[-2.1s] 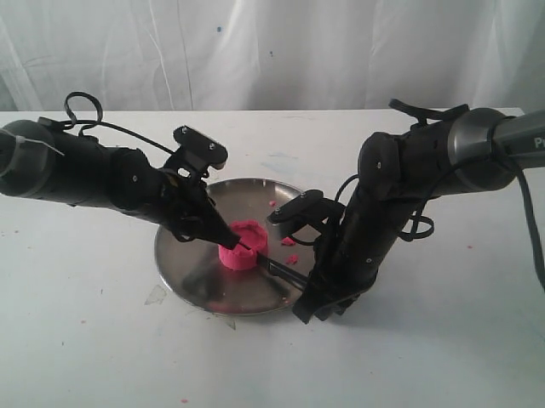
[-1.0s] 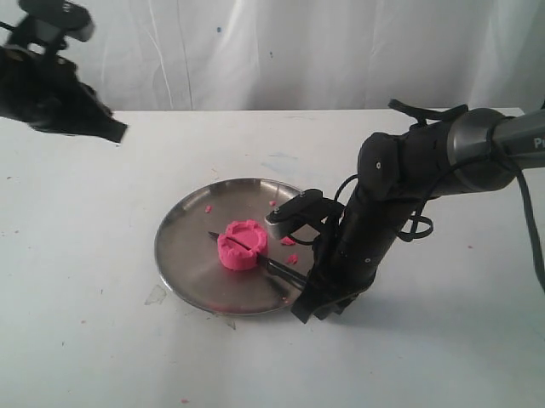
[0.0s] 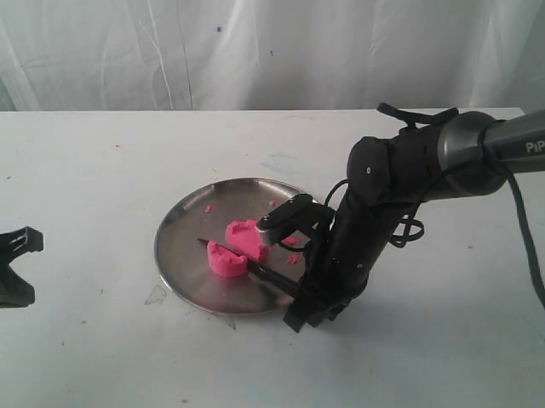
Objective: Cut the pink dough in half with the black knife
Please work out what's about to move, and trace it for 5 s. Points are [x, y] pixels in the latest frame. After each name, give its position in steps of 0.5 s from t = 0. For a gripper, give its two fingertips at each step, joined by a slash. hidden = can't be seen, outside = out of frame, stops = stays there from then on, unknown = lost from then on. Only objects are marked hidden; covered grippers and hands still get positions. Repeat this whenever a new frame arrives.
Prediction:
black knife: [255, 268] [265, 257] [274, 248] [295, 223] [307, 212] [286, 200] [278, 205] [277, 211] [278, 212] [280, 213] [283, 214]
pink dough piece: [247, 240] [254, 236] [261, 233] stops
pink dough piece: [227, 260] [220, 265] [215, 269] stops
robot's left gripper: [28, 304]/[31, 302] [70, 255]/[72, 253] [72, 252]/[74, 250] [72, 253]/[74, 250] [78, 253]/[80, 251] [107, 203]/[109, 200] [112, 188]/[114, 185] [113, 185]/[114, 181] stops
robot's right gripper: [308, 322]/[317, 312] [310, 325]/[319, 315] [323, 310]/[334, 301] [331, 261]/[342, 253] [346, 273]/[357, 265] [316, 244]/[327, 237] [307, 253]/[318, 247] [307, 265]/[318, 259] [296, 245]/[307, 240] [309, 257]/[320, 251] [304, 260]/[326, 248]

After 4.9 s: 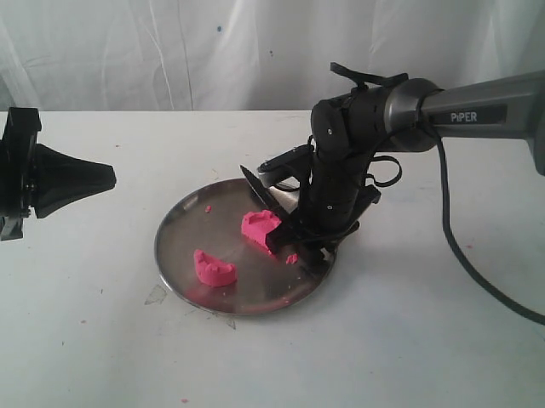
robot's left gripper: [116, 183]/[116, 180] [116, 182]/[117, 179] [102, 187]/[103, 184] [8, 234]/[11, 233] outside outside outside outside outside outside outside
robot's right gripper: [305, 259]/[325, 249] [311, 260]/[334, 247] [341, 218]/[349, 213] [476, 258]/[476, 258] outside outside outside outside outside stops

